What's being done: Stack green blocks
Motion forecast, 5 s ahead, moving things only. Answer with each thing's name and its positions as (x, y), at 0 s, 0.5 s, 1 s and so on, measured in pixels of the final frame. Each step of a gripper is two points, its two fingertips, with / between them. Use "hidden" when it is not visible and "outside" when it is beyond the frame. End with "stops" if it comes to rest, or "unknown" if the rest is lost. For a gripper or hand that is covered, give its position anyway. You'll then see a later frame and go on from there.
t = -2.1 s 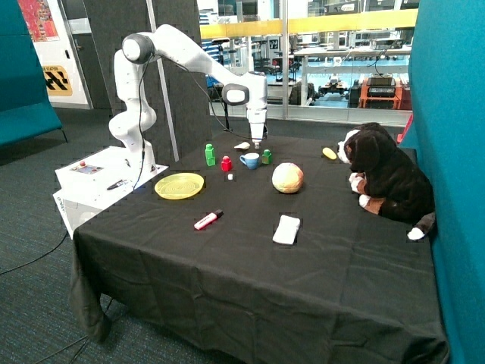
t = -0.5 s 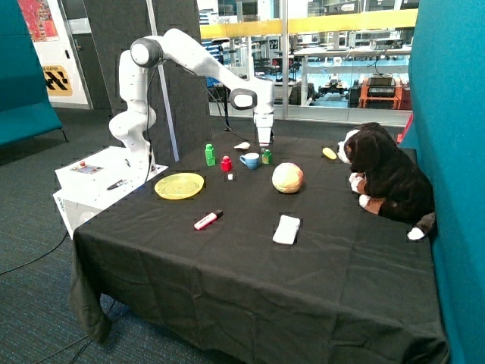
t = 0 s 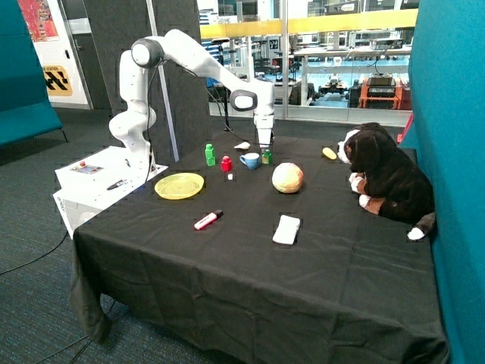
small green block with yellow sticker: (267, 157) (267, 157) (267, 157) (267, 157) (267, 157) (267, 157) (267, 157) (266, 158) (265, 156) (262, 152) (257, 147)
gripper: (265, 152)/(265, 149) (265, 153)/(265, 150) (265, 153)/(265, 150) (266, 154)/(265, 151) (267, 154)/(267, 151) (267, 154)/(267, 151) (266, 154)/(266, 152) (266, 154)/(266, 152) (264, 153)/(264, 151) (262, 148)/(262, 146) (257, 143)/(257, 141)

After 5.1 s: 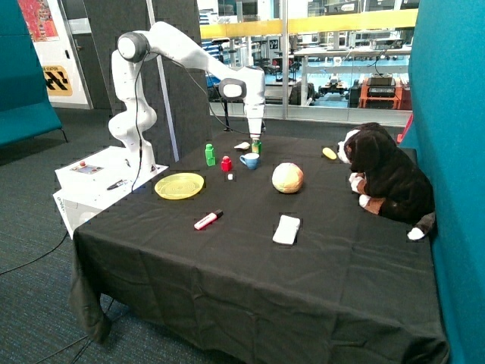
small green block with yellow sticker: (256, 146) (251, 142) (246, 138) (237, 136) (230, 133) (225, 133) (221, 133) (216, 131) (211, 132) (208, 134) (207, 136)
gripper: (256, 143)/(255, 141) (251, 138)/(251, 136) (245, 134)/(245, 132) (236, 132)/(236, 130) (229, 129)/(229, 128) (223, 130)/(224, 128) (220, 129)/(220, 127) (215, 128)/(215, 126) (209, 129)/(210, 127) (206, 131)/(207, 129) (205, 132)/(206, 130)

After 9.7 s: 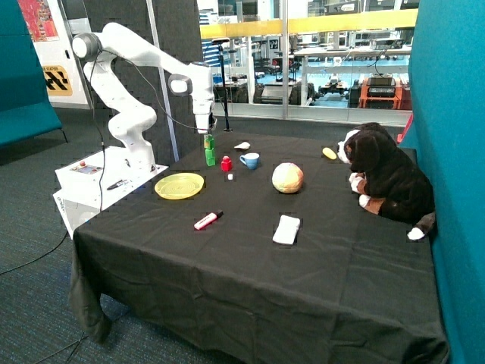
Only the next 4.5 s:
gripper: (207, 139)/(208, 137) (205, 139)/(206, 137) (204, 139)/(205, 137) (205, 140)/(205, 138) (205, 140)/(206, 138) (205, 140)/(206, 138) (205, 142)/(206, 139) (206, 143)/(207, 138) (205, 139)/(208, 133) (201, 134)/(205, 127)

